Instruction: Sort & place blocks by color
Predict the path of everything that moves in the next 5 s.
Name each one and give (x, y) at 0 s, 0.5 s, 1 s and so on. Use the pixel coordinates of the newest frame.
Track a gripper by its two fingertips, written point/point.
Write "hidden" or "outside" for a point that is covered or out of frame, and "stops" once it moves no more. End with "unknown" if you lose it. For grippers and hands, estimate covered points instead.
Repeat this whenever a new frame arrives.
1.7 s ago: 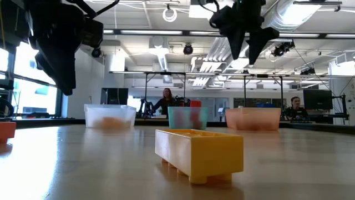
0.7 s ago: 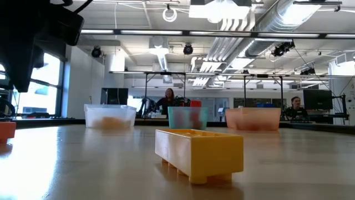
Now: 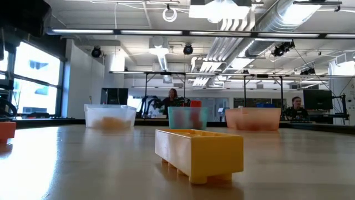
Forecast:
yellow toy block: (199, 156) (199, 156) (199, 156) (199, 156) (199, 156) (199, 156) (199, 156) (197, 156) (208, 153) (222, 147) (219, 130)
robot's right gripper: outside outside outside (173, 13)/(221, 72) (166, 79)/(218, 119) (156, 88)/(204, 120) (163, 96)/(210, 126) (158, 141)/(215, 170) (188, 160)/(229, 173) (217, 167)/(240, 169) (211, 150)/(226, 153)

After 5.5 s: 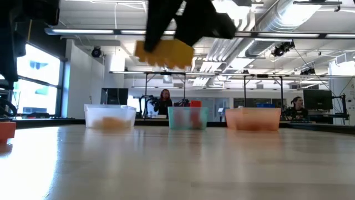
yellow toy block: (164, 53) hidden hidden hidden hidden hidden hidden (144, 1) hidden hidden (113, 49)
robot's left gripper: (12, 80)/(7, 66) (71, 56)/(70, 39) (112, 6)/outside outside outside outside outside outside outside outside (109, 46)/(109, 41)
robot's right gripper: (155, 54)/(168, 63) outside/(140, 0) outside outside outside outside outside outside outside outside outside/(154, 17)

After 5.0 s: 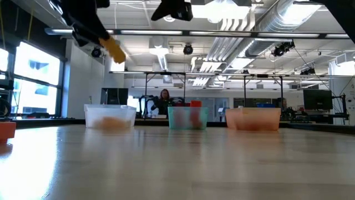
yellow toy block: (113, 49) (115, 78) (118, 87) (117, 99) (117, 115) (116, 122) stops
robot's left gripper: (109, 46)/(109, 41) (111, 73)/(112, 72) (115, 82)/(118, 82) (113, 100)/(118, 101) (116, 101)/(122, 101) (115, 100)/(123, 99) (116, 81)/(125, 75) (120, 74)/(128, 66) (102, 75)/(110, 66) (82, 65)/(88, 50) (62, 59)/(65, 41)
robot's right gripper: outside/(154, 17) (150, 1)/(160, 21) (156, 4)/(166, 23) (160, 9)/(170, 27) (161, 11)/(172, 28) (168, 10)/(178, 27) (201, 20)/(206, 33) (252, 40)/(248, 52) (286, 22)/(273, 40) (335, 0)/(305, 26) outside

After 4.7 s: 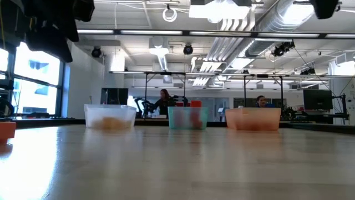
robot's left gripper: (72, 61)/(77, 43) (54, 61)/(57, 44) (53, 61)/(56, 44) (51, 63)/(53, 48) (51, 63)/(53, 48) (51, 63)/(54, 48) (50, 64)/(54, 48) (50, 64)/(55, 48) (52, 64)/(57, 48) (47, 63)/(51, 46) (46, 63)/(50, 46)
robot's right gripper: outside/(326, 19) outside outside outside outside outside outside outside outside outside (300, 99)/(309, 101)

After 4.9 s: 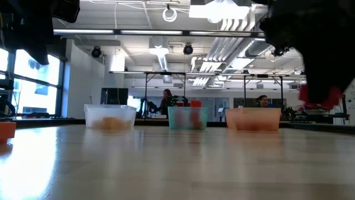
red toy block: (320, 96) (294, 90) (268, 84) (258, 86) (259, 93) (259, 99) (258, 99) (261, 124) stops
orange toy block: (3, 132) (3, 132) (3, 132) (3, 132) (3, 132) (3, 132) (3, 132) (2, 132) (2, 129) (19, 110) (48, 85)
robot's left gripper: (46, 63)/(50, 46) (48, 63)/(48, 46) (48, 63)/(46, 46) (40, 64)/(48, 47) (15, 82)/(32, 70) outside/(6, 82) outside outside outside outside (42, 107)/(39, 97)
robot's right gripper: (317, 105)/(325, 108) (264, 85)/(272, 86) (252, 82)/(259, 82) (256, 90)/(260, 88) (256, 97)/(260, 96) (256, 103)/(261, 103) (254, 103)/(261, 102) (253, 103)/(262, 102) (251, 97)/(261, 98) (241, 79)/(251, 84) (219, 47)/(228, 62)

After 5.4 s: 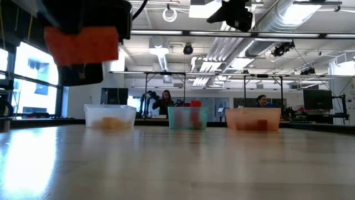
orange toy block: (82, 45) hidden hidden hidden hidden hidden hidden hidden hidden hidden (188, 40)
robot's left gripper: (76, 64)/(72, 44) outside outside outside outside outside outside outside outside (184, 25)/(183, 7) (183, 49)/(185, 36)
robot's right gripper: outside/(209, 23) outside outside outside outside outside outside outside outside (183, 13)/(184, 19) (189, 40)/(191, 43)

